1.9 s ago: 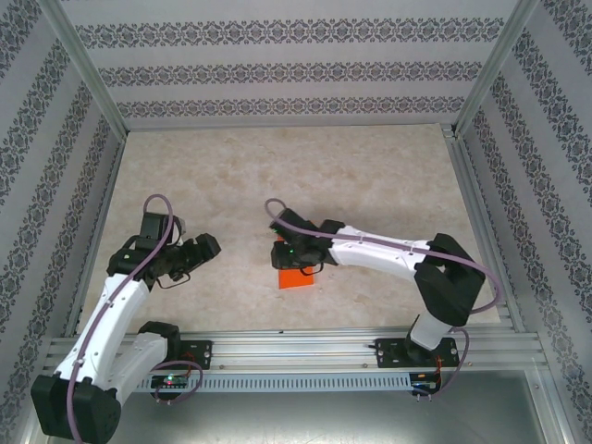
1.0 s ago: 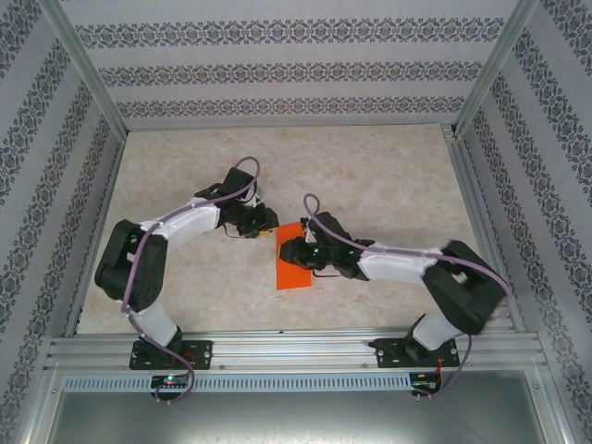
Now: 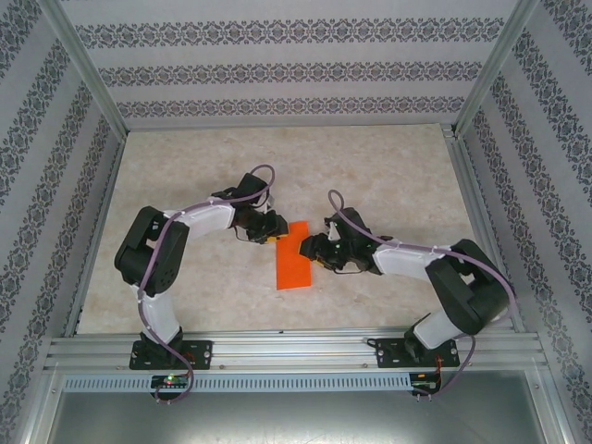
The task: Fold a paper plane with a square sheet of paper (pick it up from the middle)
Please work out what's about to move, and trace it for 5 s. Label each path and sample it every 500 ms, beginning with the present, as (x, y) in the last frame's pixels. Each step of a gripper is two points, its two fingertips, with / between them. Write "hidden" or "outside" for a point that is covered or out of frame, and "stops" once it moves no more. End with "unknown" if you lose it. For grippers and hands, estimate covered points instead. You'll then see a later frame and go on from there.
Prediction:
robot's left gripper: (279, 238)/(287, 235) (268, 248)/(281, 244) (276, 281)/(293, 293) (303, 280)/(314, 298) (301, 282)/(302, 284) (292, 281)/(293, 281) (293, 280)/(294, 281) (295, 282)/(295, 282) (298, 279)/(298, 279) (299, 273)/(299, 273) (295, 270)/(295, 270)
robot's right gripper: (300, 252)/(310, 258) (300, 250)/(305, 253) (301, 249)/(303, 251) (301, 250)/(303, 251) (302, 251)/(304, 253) (305, 248)/(312, 251) (311, 237)/(316, 238) (306, 250)/(308, 251) (309, 253)/(311, 254) (305, 252)/(307, 252) (304, 253)/(306, 252)

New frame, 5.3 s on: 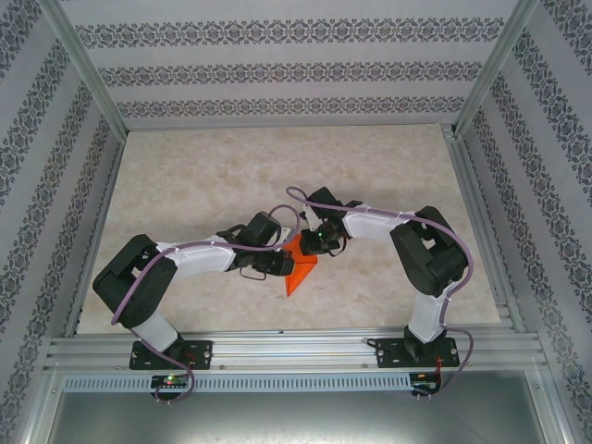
orange paper sheet: (300, 259) (299, 258) (299, 258) (298, 258) (298, 257) (297, 256) (297, 256) (300, 253) (305, 250) stops
robot's right gripper: (304, 253)/(306, 252) (304, 252)/(306, 252) (303, 252)/(306, 252) (303, 252)/(306, 252) (302, 252)/(305, 252) (302, 252)/(304, 252) (302, 252)/(304, 252) (308, 240)/(316, 240) (302, 276)/(303, 277) (291, 277)/(291, 277) (289, 277)/(289, 277)

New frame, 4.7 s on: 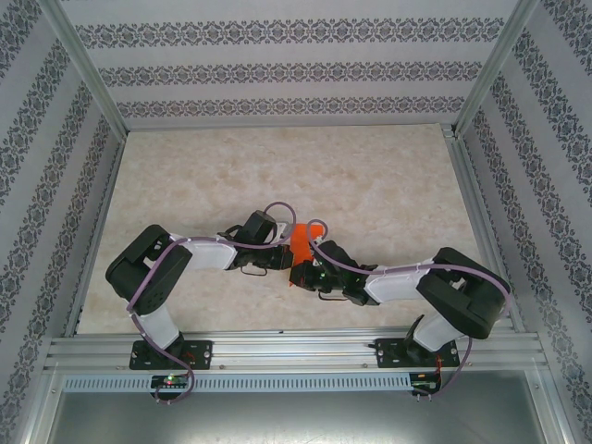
robot's right gripper: (290, 276)/(290, 276) (287, 278)/(288, 278) (288, 276)/(289, 277) (290, 282)/(291, 282) (299, 264)/(300, 265) (309, 256)/(310, 256) (315, 235)/(316, 236) (314, 243)/(315, 243) (314, 243)/(315, 243) (313, 243)/(315, 243) (316, 232)/(318, 232)

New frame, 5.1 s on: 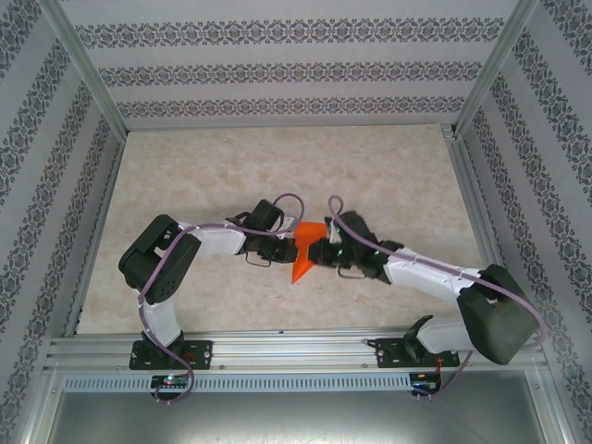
robot's right gripper: (309, 253)/(310, 253) (290, 276)/(290, 277) (291, 280)/(291, 281) (298, 266)/(299, 266) (304, 275)/(305, 276) (298, 263)/(300, 264) (304, 272)/(305, 272) (312, 258)/(313, 259) (315, 256)/(317, 257) (322, 257)/(323, 258) (320, 241)/(322, 242)

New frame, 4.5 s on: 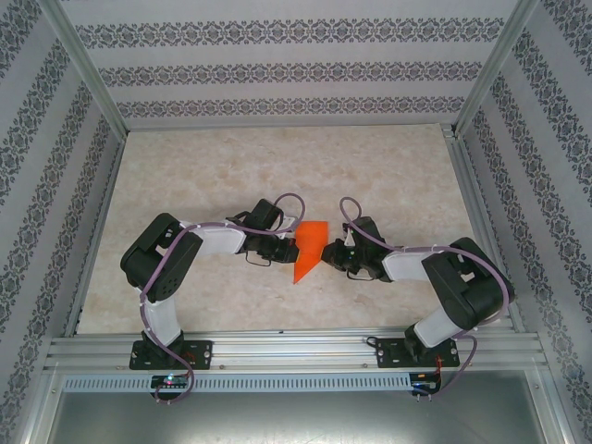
robot's left gripper: (297, 259)/(297, 259) (297, 259)/(297, 259) (297, 259)/(297, 259) (297, 259)/(297, 259) (286, 255)/(292, 256) (301, 263)/(304, 263) (300, 274)/(301, 274) stops
robot's right gripper: (322, 257)/(323, 258) (320, 241)/(322, 242) (320, 250)/(322, 251) (310, 247)/(311, 247) (310, 252)/(311, 253) (309, 252)/(310, 253) (307, 252)/(309, 254) (301, 256)/(302, 256) (306, 259)/(306, 259) (321, 248)/(322, 248) (303, 250)/(304, 251)

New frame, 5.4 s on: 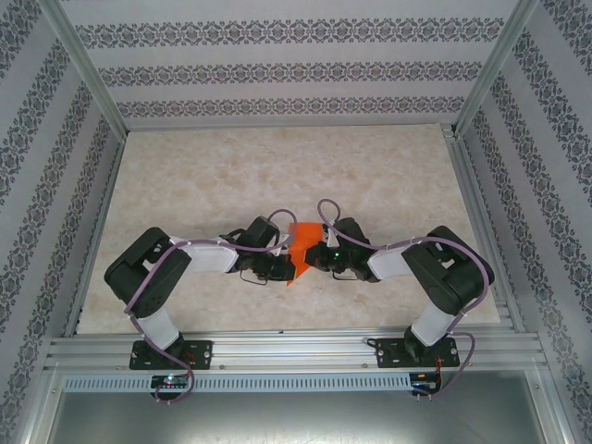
orange paper sheet: (303, 249) (302, 249) (301, 249) (297, 255) (292, 264) (294, 263) (299, 263) stops
robot's left gripper: (294, 277)/(295, 277) (296, 277)/(300, 277) (288, 285)/(290, 284) (267, 291)/(271, 291) (279, 283)/(284, 282) (281, 288)/(284, 287) (287, 286)/(287, 286) (289, 286)/(289, 286) (283, 283)/(288, 282) (282, 268)/(290, 267) (281, 281)/(294, 284)
robot's right gripper: (304, 259)/(304, 259) (304, 259)/(304, 259) (304, 259)/(304, 259) (299, 261)/(299, 261) (294, 274)/(294, 274) (294, 274)/(296, 275) (296, 278)/(297, 279) (320, 266)/(321, 267) (330, 258)/(340, 262) (313, 268)/(327, 274) (301, 252)/(312, 258)

